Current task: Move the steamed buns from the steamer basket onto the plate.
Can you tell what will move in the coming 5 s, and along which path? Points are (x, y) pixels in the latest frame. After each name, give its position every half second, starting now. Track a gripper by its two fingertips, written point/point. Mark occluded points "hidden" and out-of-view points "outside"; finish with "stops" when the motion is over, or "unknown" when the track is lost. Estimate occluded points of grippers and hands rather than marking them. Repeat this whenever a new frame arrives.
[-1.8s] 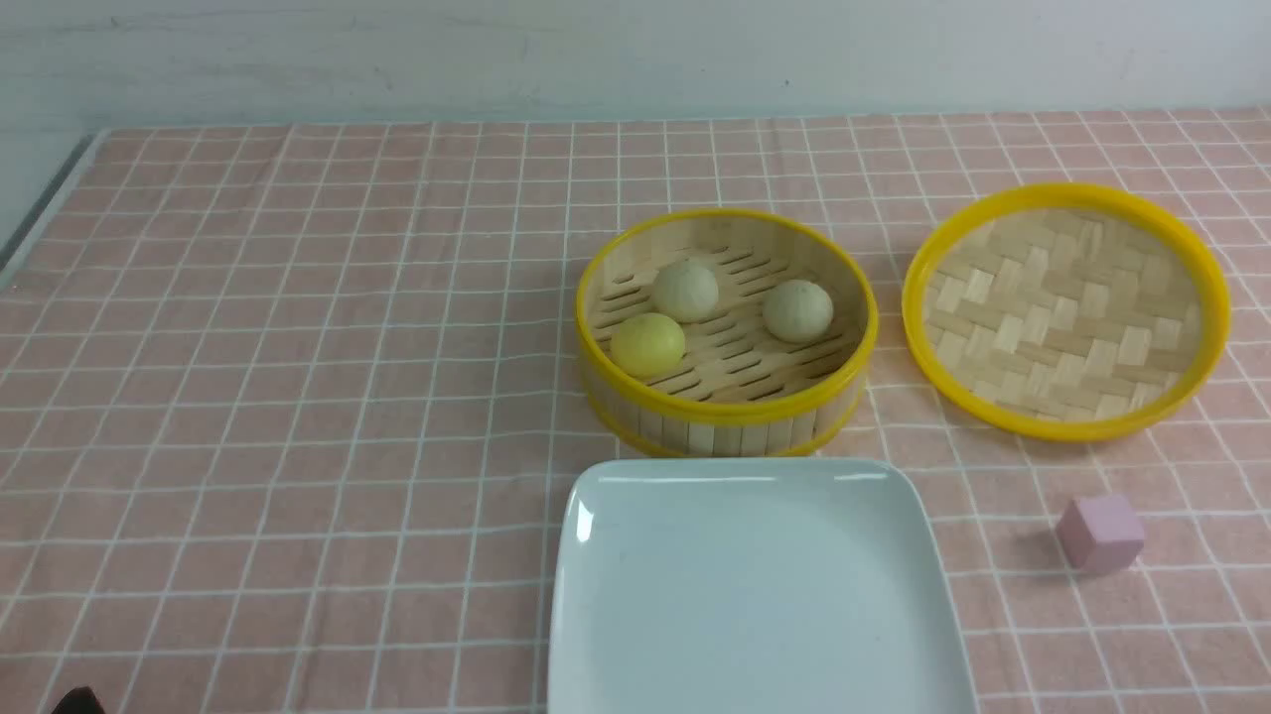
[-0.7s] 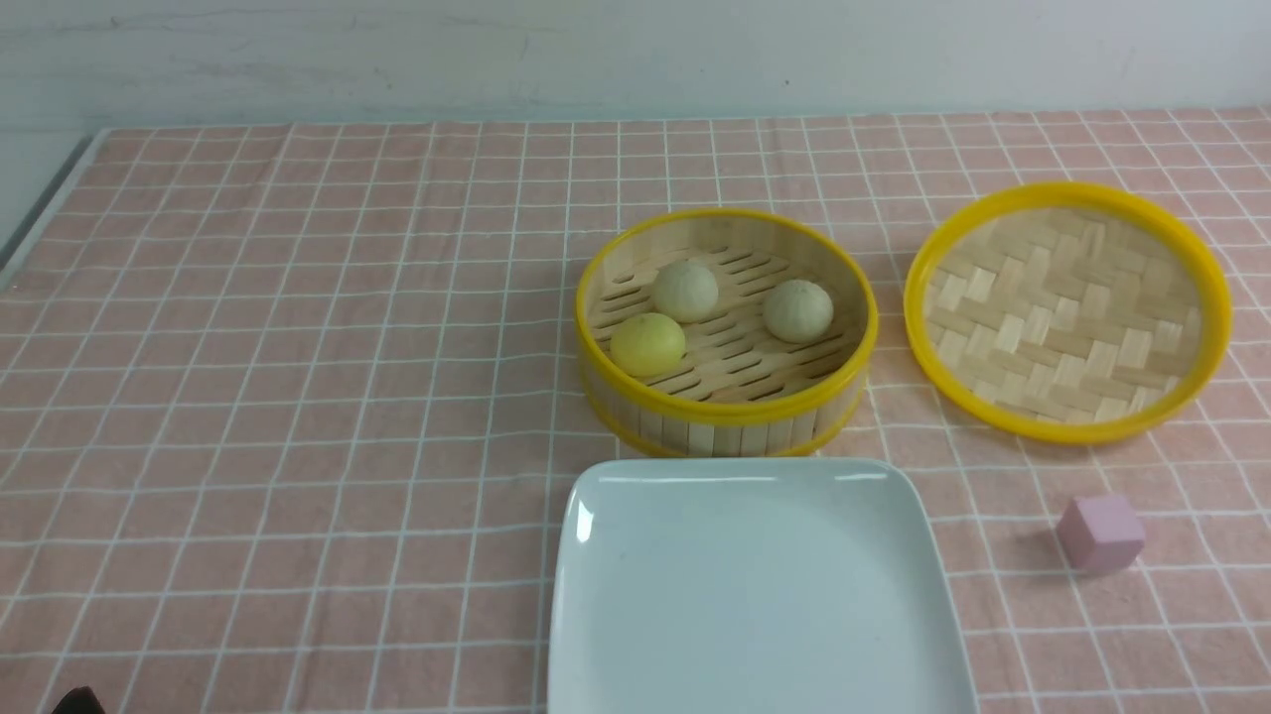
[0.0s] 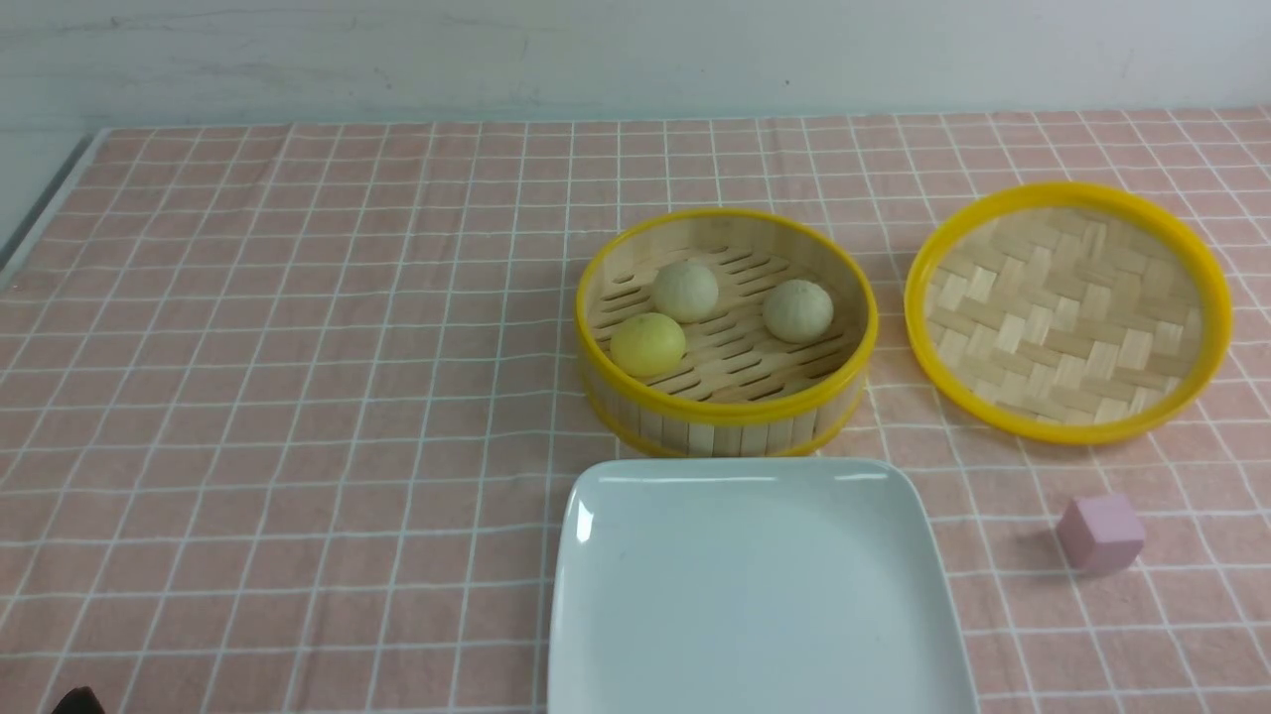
robot's left gripper: outside/(82, 712) outside/(82, 712) outside/(82, 712) outside/(82, 712) outside/(77, 712) outside/(68, 652) outside outside (152, 364)/(227, 376) (246, 357)/(310, 368) (246, 355)/(309, 365)
robot's right gripper: outside outside outside outside outside outside outside outside (1034, 152)/(1055, 133) (838, 233)/(851, 217) (804, 298)/(826, 272)

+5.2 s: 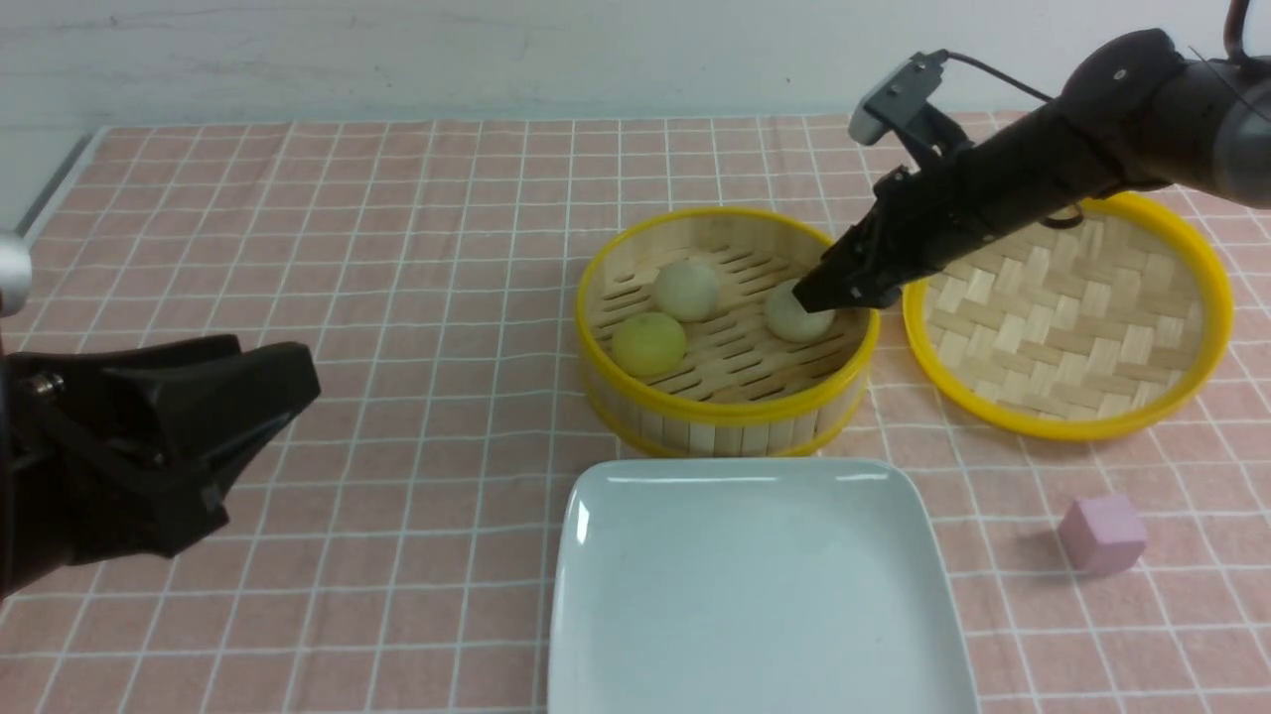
white steamed bun: (798, 311) (794, 309) (802, 305) (852, 99) (919, 124) (873, 425) (855, 524) (870, 557) stops
robot's left gripper: (246, 355)/(309, 365) (246, 355)/(309, 365) (253, 361)/(316, 372) (255, 362)/(318, 375) (254, 359)/(319, 377) (254, 359)/(319, 377) (255, 359)/(319, 378) (285, 382)/(347, 405) (323, 219)/(375, 233) (370, 174)/(407, 180) (503, 197)/(542, 226)
robot's right gripper: (798, 299)/(823, 271) (778, 318)/(799, 293) (800, 303)/(801, 301) (850, 91)/(852, 89) (931, 38)/(934, 37) (866, 463)/(868, 461) (841, 521)/(842, 519) (808, 527)/(853, 467) (878, 271)/(936, 201) (999, 308)/(1055, 222) (1020, 355)/(1071, 266)

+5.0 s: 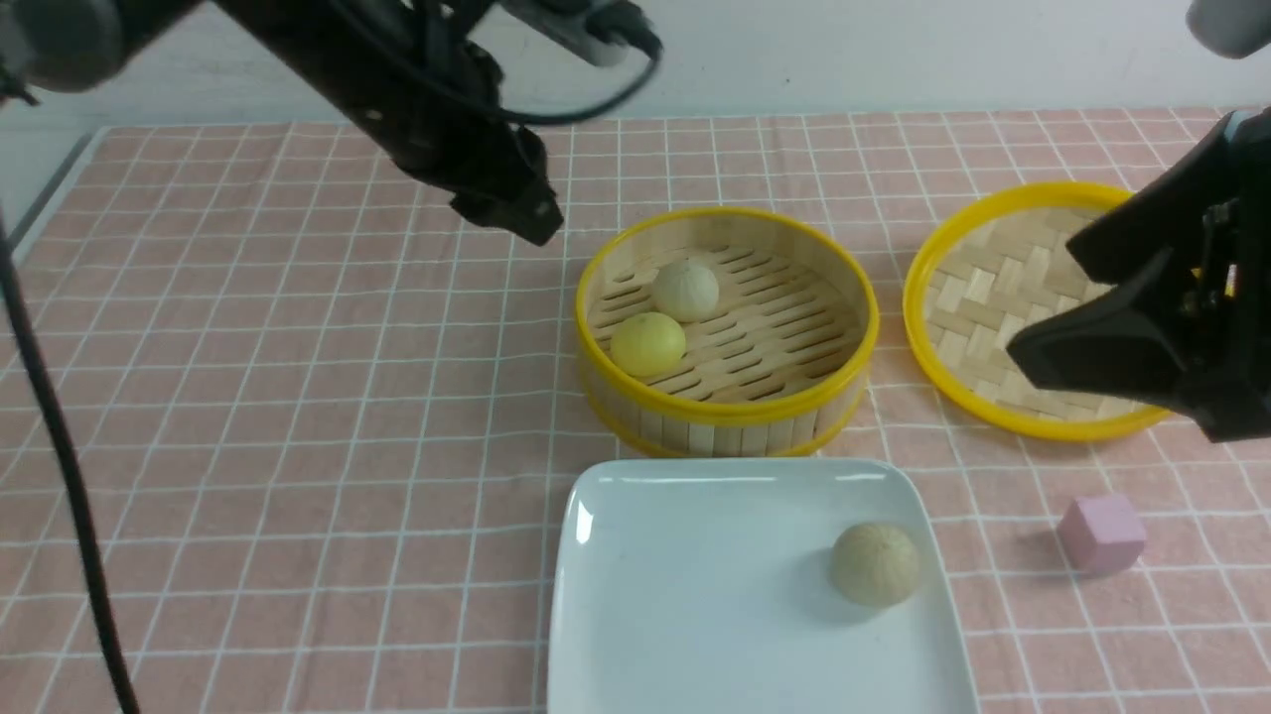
yellow steamed bun: (647, 345) (647, 345) (647, 345) (648, 345) (653, 343) (620, 240) (638, 292) (739, 466) (743, 504) (742, 530) (741, 544)
robot's left gripper: (503, 197)/(542, 226) (587, 264)/(617, 298) (635, 310)/(662, 336) (645, 315)/(672, 341) (660, 334)/(663, 337) (626, 214)/(628, 216) (642, 262)/(644, 265) (747, 441)/(749, 444) (755, 484)/(758, 487) (751, 510)/(764, 525) (675, 380)/(724, 429)
robot's right gripper: (1020, 355)/(1071, 266) (1040, 407)/(1085, 317) (1040, 409)/(1085, 319) (1040, 408)/(1084, 321) (1039, 406)/(1081, 323) (1031, 400)/(1074, 317) stops

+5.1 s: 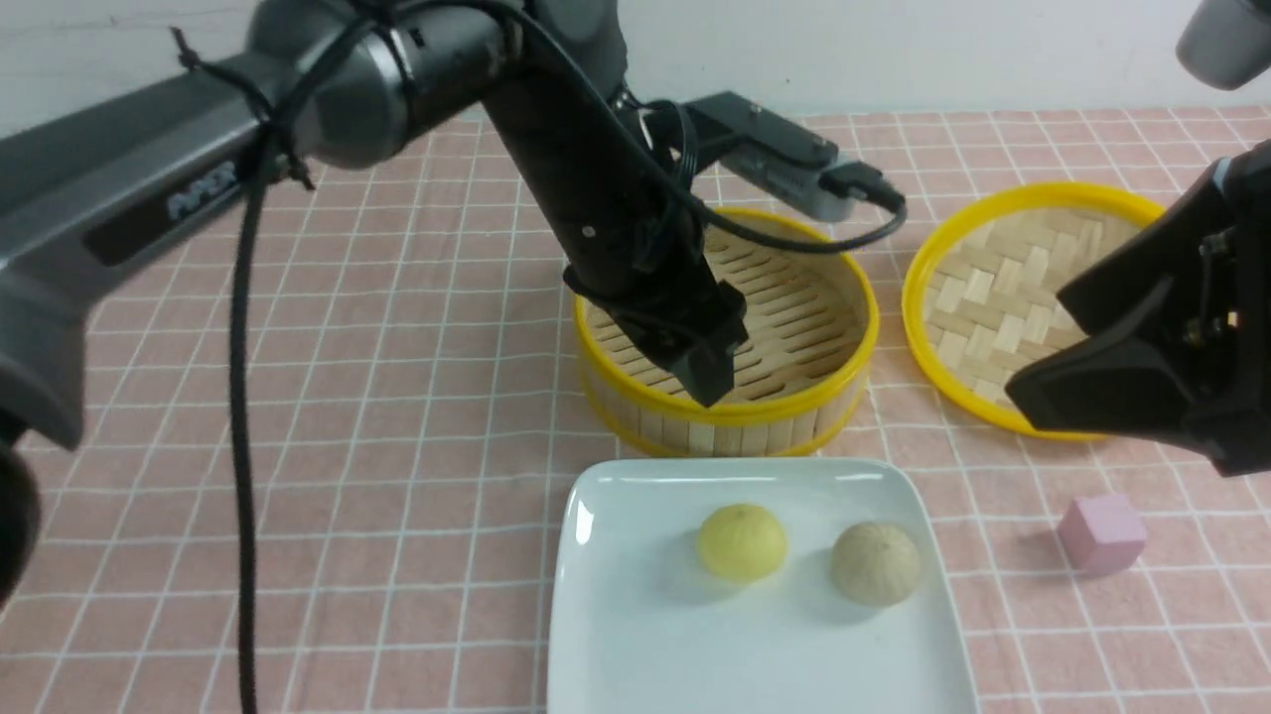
white steamed bun: hidden (685, 290) (685, 290) (685, 290) (685, 290) (685, 289) (685, 286) (685, 286) (660, 233) (645, 333) (633, 490)
robot's left gripper: (667, 350)/(720, 398) (529, 196)/(592, 250) (623, 175)/(674, 214) (610, 241)/(657, 269) (683, 242)/(726, 270) (684, 273)/(724, 301) (690, 263)/(717, 282) (702, 284)/(705, 286) (674, 197)/(677, 200) (629, 271)/(632, 274) (654, 420)/(657, 423)
robot's right gripper: (1021, 400)/(1063, 319) (1016, 404)/(1058, 323) (1020, 416)/(1060, 335) (1019, 416)/(1059, 336) (1020, 420)/(1062, 341) (1025, 432)/(1066, 353) (1026, 435)/(1066, 355) (1029, 441)/(1069, 361) (1029, 441)/(1068, 361) (1024, 431)/(1065, 351) (1023, 430)/(1063, 351)

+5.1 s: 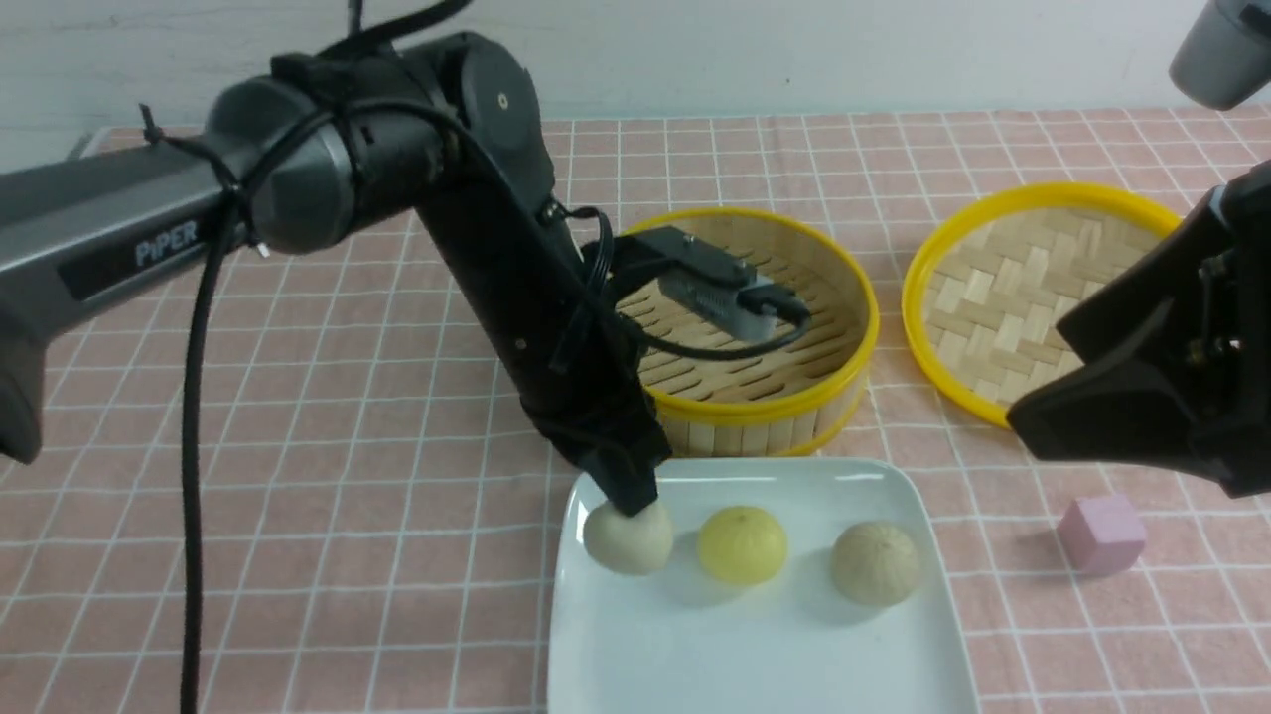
white steamed bun: (630, 532) (636, 552) (641, 553) (633, 539) (630, 581) stops
robot's left gripper: (638, 493)/(641, 495) (661, 518)/(663, 521) (648, 534)/(652, 538) (626, 491)/(674, 532) (601, 169)/(668, 220) (587, 77)/(663, 128) (606, 50)/(685, 97) (612, 47)/(691, 93) (614, 36)/(693, 81) stops
robot's right gripper: (1023, 430)/(1063, 351) (1021, 427)/(1063, 348) (1021, 427)/(1063, 348) (1022, 427)/(1063, 348) (1003, 216)/(1068, 142) outside outside (1250, 515)/outside (1245, 529)/outside outside outside

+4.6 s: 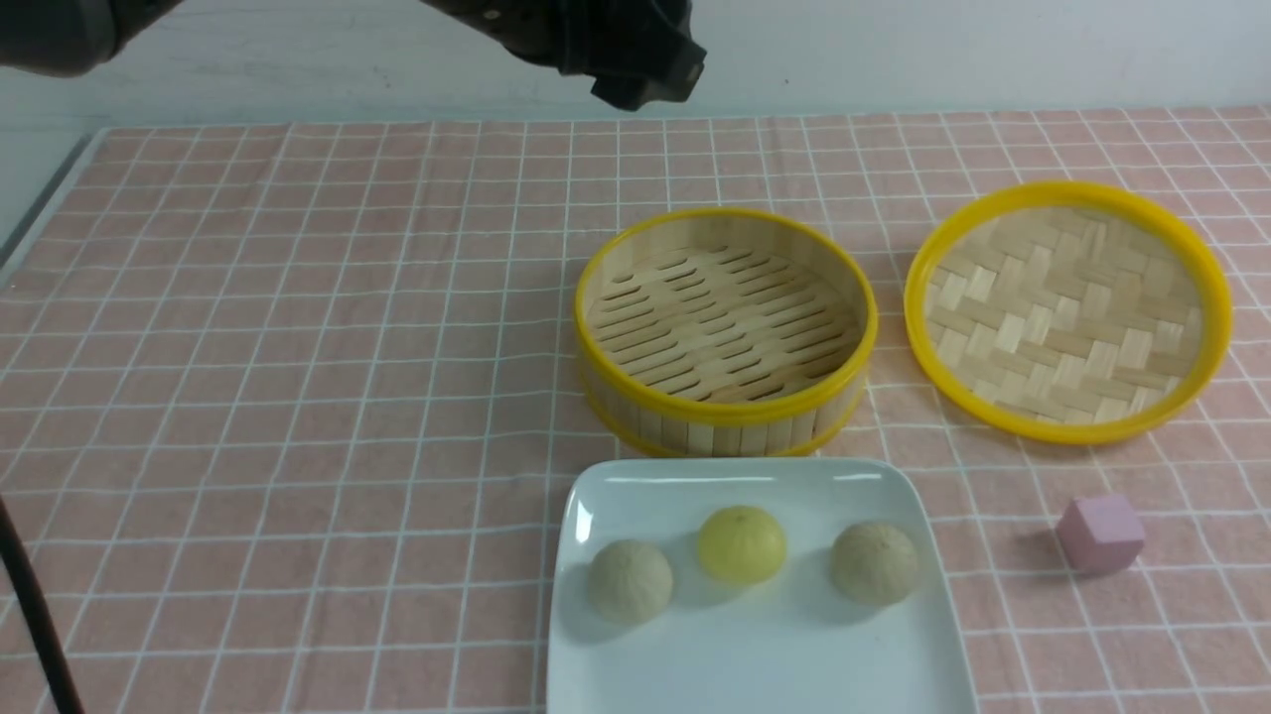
robot's left gripper: (619, 36)/(692, 77) (622, 37)/(689, 75) (622, 37)/(689, 75) (622, 38)/(690, 76) (629, 41)/(696, 78) (635, 46)/(700, 80) (589, 91)/(653, 125) (138, 206)/(233, 216) outside outside/(0, 642) outside/(36, 701)

